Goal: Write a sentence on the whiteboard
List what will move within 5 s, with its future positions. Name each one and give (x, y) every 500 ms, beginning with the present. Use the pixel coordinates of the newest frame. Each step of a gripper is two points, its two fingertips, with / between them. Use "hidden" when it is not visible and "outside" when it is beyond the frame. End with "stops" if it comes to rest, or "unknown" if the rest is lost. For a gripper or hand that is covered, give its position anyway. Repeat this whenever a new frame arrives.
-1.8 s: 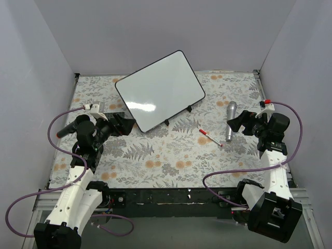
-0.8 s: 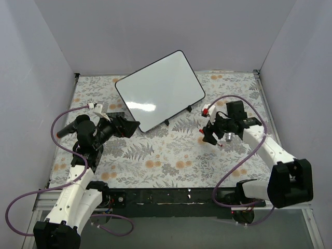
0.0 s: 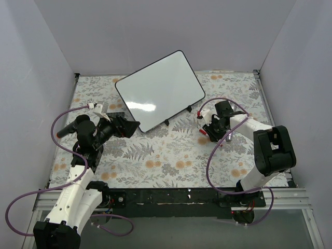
white marker pen: (212, 139) (210, 140) (205, 140) (201, 140) (199, 145) (197, 149) stops
red marker cap: (203, 132) (201, 134) (197, 134) (193, 134) (190, 140) (186, 145) stops
robot's left gripper: (126, 119)/(139, 121) (135, 122)/(145, 125) (166, 139)/(172, 136) (183, 138)/(190, 133) (188, 136)/(194, 132) (173, 134)/(183, 132) (159, 137)/(172, 135) (157, 138)/(169, 137) (157, 138)/(168, 138) stops
robot's right gripper: (211, 140)/(214, 137) (210, 140)/(211, 139) (205, 139)/(205, 138) (202, 140)/(202, 138) (200, 148)/(203, 131) (200, 152)/(203, 136) (201, 146)/(201, 146) (199, 147)/(199, 147) (198, 154)/(199, 144) (198, 161)/(196, 156) (199, 149)/(199, 149)

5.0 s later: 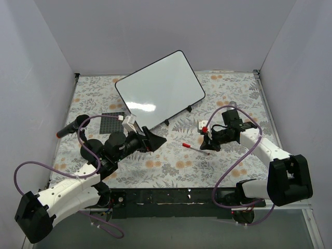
white marker pen: (197, 149) (197, 149) (197, 149) (197, 149) (197, 149) (197, 149) (197, 149) (196, 149) (194, 150) (192, 151) (191, 153)
red marker cap: (186, 145) (186, 145) (186, 145) (186, 145) (186, 145) (186, 145) (186, 145) (186, 146) (183, 147) (181, 148) (181, 150)
robot's left gripper: (154, 139)/(166, 138) (151, 140)/(162, 139) (150, 141)/(162, 139) (151, 141)/(162, 140) (151, 141)/(162, 140) (151, 141)/(162, 140) (151, 142)/(162, 140) (151, 143)/(162, 141) (160, 150)/(169, 146) (170, 153)/(177, 150) (179, 153)/(182, 152)
robot's right gripper: (200, 148)/(200, 148) (199, 156)/(199, 156) (200, 165)/(196, 155) (198, 159)/(198, 159) (200, 166)/(195, 150) (199, 158)/(199, 145) (197, 155)/(199, 142) (197, 148)/(197, 148) (195, 149)/(195, 149) (191, 151)/(191, 151) (191, 152)/(191, 152)

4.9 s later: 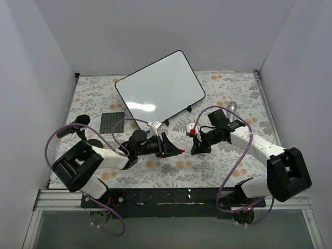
white marker pen: (191, 153) (191, 153) (185, 155) (179, 152) (178, 148) (180, 147) (180, 146) (180, 145) (181, 145) (182, 148) (197, 142)
red marker cap: (181, 150) (181, 151) (174, 154) (165, 154) (163, 151) (166, 149) (166, 149) (167, 148) (168, 148) (165, 149) (165, 153)
robot's left gripper: (178, 153)/(182, 152) (183, 152)/(185, 151) (180, 154)/(181, 153) (166, 156)/(166, 157) (165, 151)/(165, 152) (167, 150)/(167, 151) (168, 147)/(168, 148) (169, 148)/(169, 149) (169, 148)/(169, 149) (169, 150)/(169, 150) (158, 147)/(158, 148)
robot's right gripper: (191, 152)/(191, 152) (191, 152)/(191, 152) (190, 154)/(190, 153) (197, 163)/(192, 145) (190, 159)/(182, 145) (186, 157)/(180, 147) (182, 154)/(177, 146) (179, 148)/(178, 147) (179, 153)/(176, 147) (178, 150)/(177, 149) (194, 147)/(194, 146)

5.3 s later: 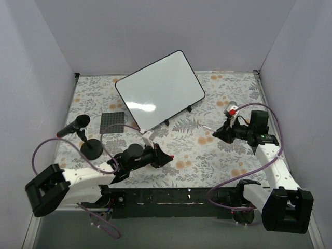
white marker pen: (214, 130) (224, 126) (225, 126) (225, 127) (223, 130) stops
red marker cap: (170, 157) (190, 153) (204, 152) stops
robot's left gripper: (171, 157)/(172, 157) (193, 151)/(194, 152) (198, 145)/(206, 147) (172, 130)/(187, 136) (135, 117)/(149, 116) (131, 120)/(145, 117) (134, 112)/(148, 115) (134, 119)/(135, 119) (112, 122)/(113, 122) (100, 122)/(101, 122) (99, 116)/(100, 116)
robot's right gripper: (213, 133)/(214, 132) (221, 128)/(222, 127) (223, 128)/(224, 127) (223, 129)/(223, 128) (221, 131)/(221, 131) stops

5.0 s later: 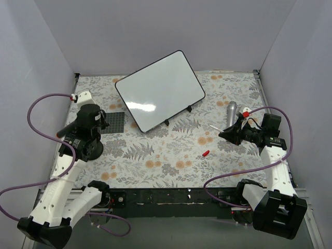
black-framed whiteboard: (160, 91) (160, 91) (160, 91) (160, 91) (160, 91) (160, 91) (161, 91) (163, 90) (166, 90) (169, 90) (170, 92)
robot's left gripper: (99, 116)/(100, 116) (133, 109)/(145, 109) (126, 105)/(143, 102) (121, 103)/(135, 98) (121, 105)/(133, 101) (126, 105)/(135, 101) (130, 100)/(135, 99) (138, 95)/(139, 95) (141, 93)/(142, 93) (147, 92)/(148, 92) (146, 93)/(147, 93)

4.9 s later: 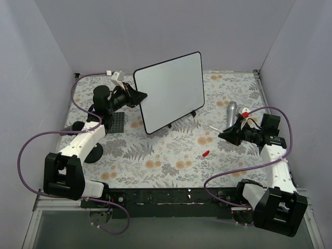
white marker pen: (220, 131) (220, 131) (220, 131) (220, 131) (220, 131) (220, 131) (220, 131) (220, 132) (220, 134) (219, 137) (218, 138)
black-framed whiteboard: (170, 92) (169, 91) (170, 91) (169, 83) (172, 78) (177, 69) (184, 87) (185, 100) (182, 110) (179, 120) (181, 121)
robot's left gripper: (146, 93)/(147, 94) (146, 89)/(146, 89) (145, 84)/(146, 84) (144, 70)/(145, 70) (148, 63)/(149, 63) (155, 53)/(155, 53) (164, 72)/(164, 72) (156, 90)/(157, 90) (148, 110)/(149, 111) (150, 127)/(151, 128) (154, 134)/(154, 134)
robot's right gripper: (219, 133)/(220, 133) (219, 133)/(220, 133) (219, 133)/(220, 133) (219, 133)/(220, 133) (219, 133)/(220, 133) (219, 133)/(220, 133) (220, 133)/(220, 132) (219, 134)/(220, 133) (218, 135)/(218, 134) (218, 139)/(218, 138) (217, 140)/(217, 139)

